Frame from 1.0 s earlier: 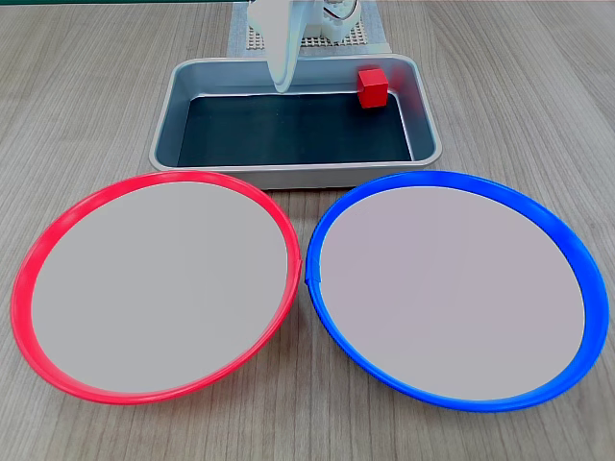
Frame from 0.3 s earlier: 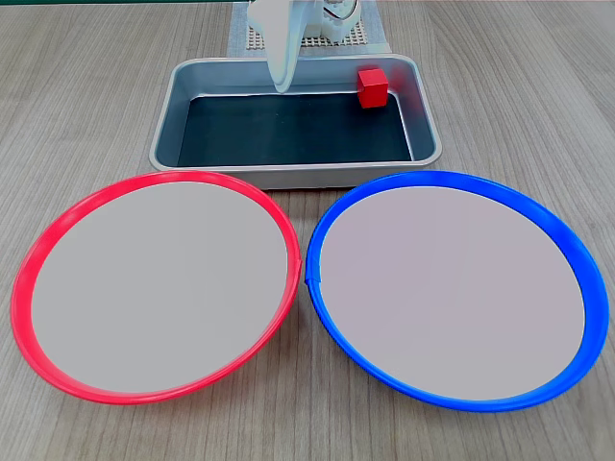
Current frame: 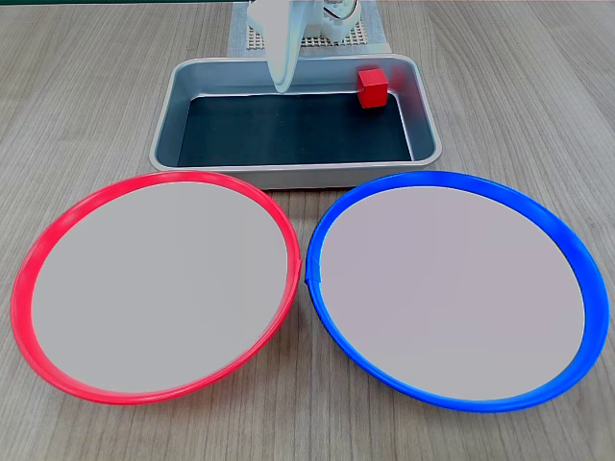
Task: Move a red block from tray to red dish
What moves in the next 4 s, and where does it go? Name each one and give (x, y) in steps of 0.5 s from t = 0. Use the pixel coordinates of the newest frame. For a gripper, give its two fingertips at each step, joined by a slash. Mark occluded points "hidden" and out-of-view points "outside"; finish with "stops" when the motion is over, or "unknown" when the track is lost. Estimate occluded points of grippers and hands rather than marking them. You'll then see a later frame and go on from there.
red block: (372, 88) (372, 88) (369, 88) (365, 88) (348, 91) (268, 119) (243, 185) (217, 250) (197, 303)
white robot gripper: (282, 91)/(280, 84) outside outside (342, 96)/(385, 87) (330, 96)/(363, 90) (243, 126)/(295, 131) (260, 113)/(293, 113) (276, 100)/(290, 96) (289, 90)/(288, 82)

